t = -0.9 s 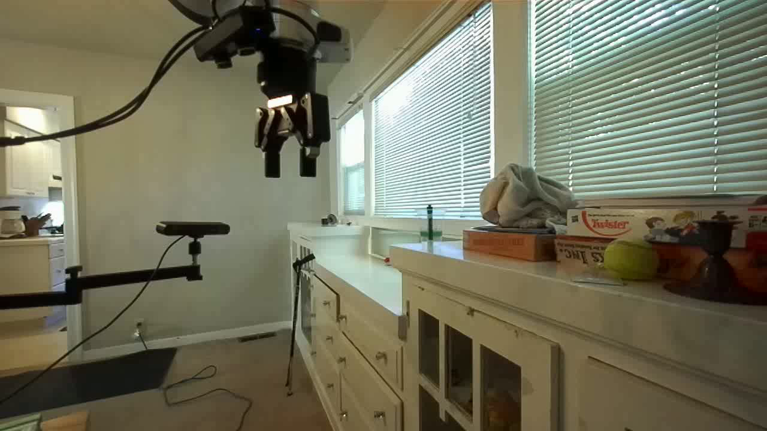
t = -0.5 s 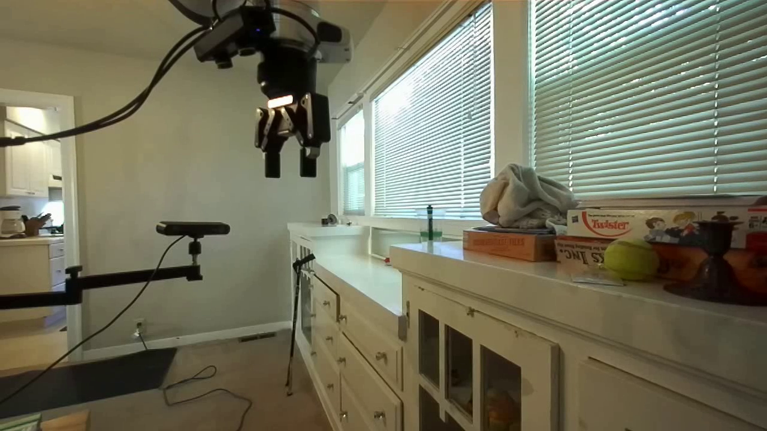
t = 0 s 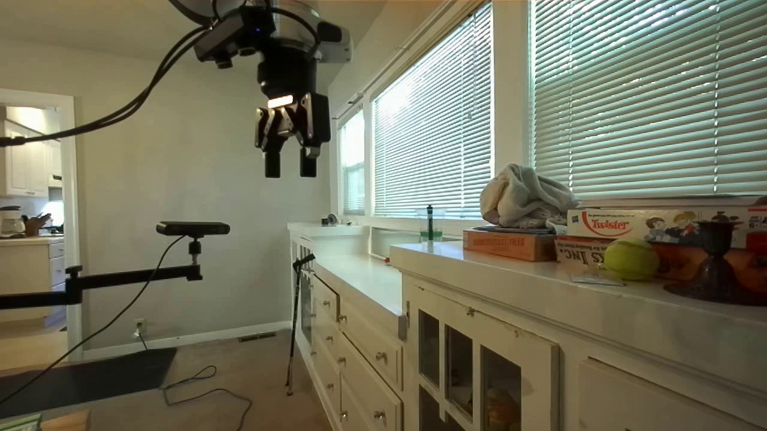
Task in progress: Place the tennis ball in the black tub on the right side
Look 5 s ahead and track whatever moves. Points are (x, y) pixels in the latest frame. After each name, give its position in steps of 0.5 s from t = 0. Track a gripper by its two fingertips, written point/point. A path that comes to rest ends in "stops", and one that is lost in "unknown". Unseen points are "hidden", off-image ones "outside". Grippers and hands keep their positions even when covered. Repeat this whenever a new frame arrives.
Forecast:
yellow-green tennis ball: (630, 259) (630, 259) (630, 259) (630, 259) (630, 259) (630, 259) (628, 241) (625, 223) (677, 126) hidden hidden
gripper: (306, 177)/(273, 178) (309, 176)/(277, 177) (404, 170)/(366, 177) (516, 196)/(467, 202) (600, 212)/(543, 217) (650, 239)/(587, 240) (652, 270)/(609, 266) (652, 249)/(609, 247) (710, 133)/(656, 147) outside outside

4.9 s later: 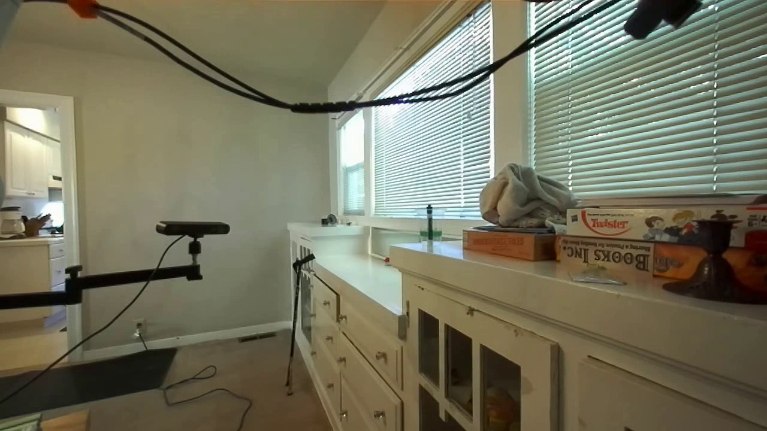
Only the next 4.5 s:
gripper: outside outside outside outside outside outside (748, 100)/(676, 111) (613, 139)/(559, 141) (537, 188)/(490, 186) (465, 235)/(431, 234)

